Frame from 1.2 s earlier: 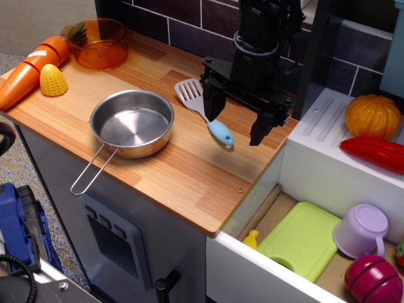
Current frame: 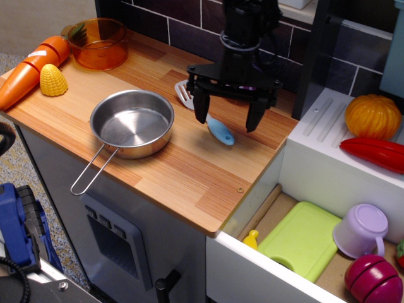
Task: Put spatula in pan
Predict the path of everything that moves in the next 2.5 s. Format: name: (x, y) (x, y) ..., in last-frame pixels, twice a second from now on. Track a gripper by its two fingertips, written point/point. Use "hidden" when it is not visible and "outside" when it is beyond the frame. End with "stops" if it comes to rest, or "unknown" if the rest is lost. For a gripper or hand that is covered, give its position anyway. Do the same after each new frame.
grey spatula with blue handle: (203, 111) (203, 111) (204, 111) (223, 104) (205, 104) (175, 86)
black robot gripper: (201, 122)/(250, 131) (200, 129)/(248, 135) (206, 136)/(247, 140) (223, 140)/(246, 142) (210, 139)/(224, 141) (188, 122)/(200, 124)

